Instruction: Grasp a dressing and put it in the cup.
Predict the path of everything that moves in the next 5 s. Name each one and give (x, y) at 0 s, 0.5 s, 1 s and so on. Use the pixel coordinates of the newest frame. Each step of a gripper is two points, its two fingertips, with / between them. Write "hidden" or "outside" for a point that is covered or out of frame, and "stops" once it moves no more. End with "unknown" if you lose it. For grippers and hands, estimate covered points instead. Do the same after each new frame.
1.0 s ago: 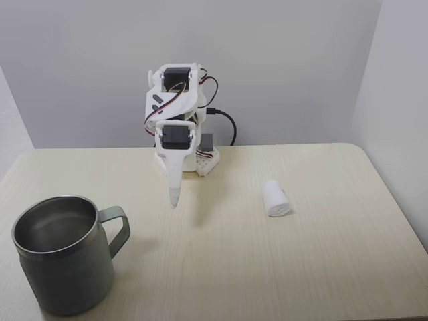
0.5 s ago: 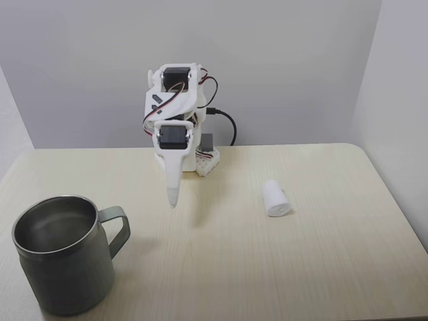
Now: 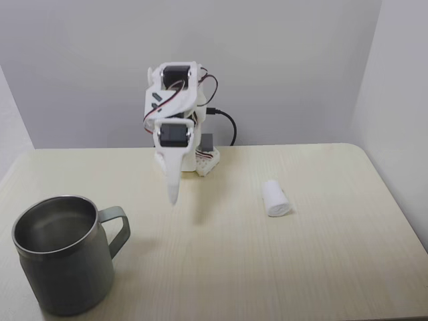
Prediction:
white rolled gauze dressing: (276, 199) (276, 199) (276, 199) (276, 199) (276, 199) (279, 200) (282, 194) (291, 148) (244, 111) (124, 128) (39, 163)
white robot gripper: (174, 201)/(173, 204) (197, 150)/(201, 152) (239, 130)/(266, 124) (253, 168)/(288, 163) (260, 198)/(298, 197) (264, 202)/(295, 200) (271, 196)/(292, 192) (280, 155)/(303, 150) (235, 120)/(255, 118) (123, 135)/(130, 140) (43, 167)/(34, 175)

